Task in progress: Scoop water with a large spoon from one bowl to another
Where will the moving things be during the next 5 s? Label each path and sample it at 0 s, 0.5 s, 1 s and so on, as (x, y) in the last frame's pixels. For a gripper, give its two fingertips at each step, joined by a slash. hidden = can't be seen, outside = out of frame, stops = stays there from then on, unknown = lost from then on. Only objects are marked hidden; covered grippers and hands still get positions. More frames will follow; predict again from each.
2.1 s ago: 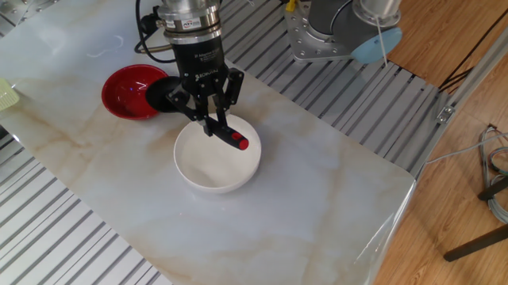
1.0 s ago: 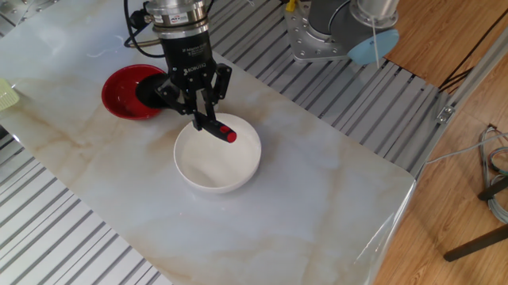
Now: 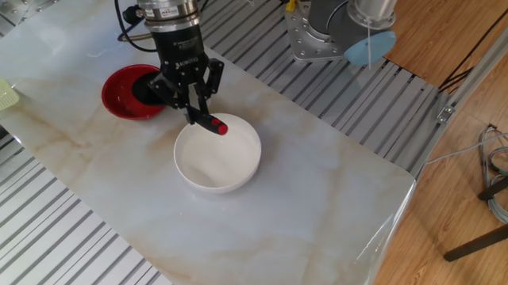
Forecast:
black ladle with red-tipped handle: (176, 102) (173, 99) (171, 97) (168, 94) (166, 92) (165, 90) (166, 88) (164, 84) (167, 82) stops
gripper: (201, 120)/(200, 120) (197, 116)/(196, 116) (196, 115)/(195, 115) (191, 110)/(191, 110) (189, 109)/(188, 109) (185, 107)/(184, 107) (186, 106)/(185, 107) (185, 103)/(184, 103) (187, 100)/(187, 100) (191, 99)/(190, 99) (191, 98)/(190, 98)

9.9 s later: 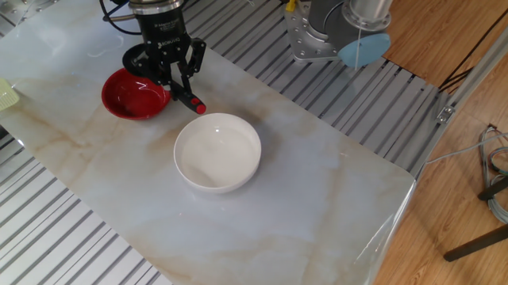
black ladle with red-tipped handle: (160, 77) (161, 77) (161, 77) (161, 77) (161, 77) (161, 77) (160, 78) (158, 81) (154, 87) (150, 87) (151, 92)
gripper: (183, 96)/(182, 97) (183, 96)/(183, 96) (184, 96)/(183, 96) (183, 96)/(183, 96) (183, 96)/(183, 96) (183, 96)/(183, 96) (182, 96)/(181, 96) (181, 99)/(180, 99) (177, 106)/(177, 106) (174, 107)/(173, 107) (174, 110)/(173, 110)

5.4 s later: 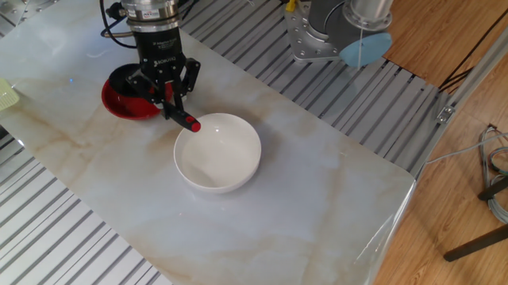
black ladle with red-tipped handle: (152, 97) (152, 97) (152, 99) (153, 102) (155, 103) (155, 103) (156, 106) (156, 109) (155, 110) (154, 109) (151, 107)
gripper: (175, 115)/(174, 115) (174, 115)/(173, 115) (175, 118)/(175, 118) (177, 122)/(177, 122) (178, 123)/(177, 123) (178, 123)/(177, 123) (177, 124)/(177, 124) (178, 126)/(177, 127) (178, 128)/(178, 129) (177, 126)/(176, 127) (181, 121)/(165, 126)

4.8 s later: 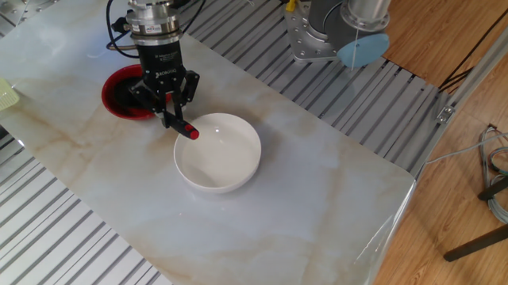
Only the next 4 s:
gripper: (179, 124)/(170, 127) (181, 119)/(163, 124) (181, 118)/(164, 123) (172, 111)/(166, 113) (156, 91)/(156, 91) (146, 79)/(145, 79) (148, 73)/(147, 73) (151, 67)/(150, 67) (159, 76)/(159, 76)

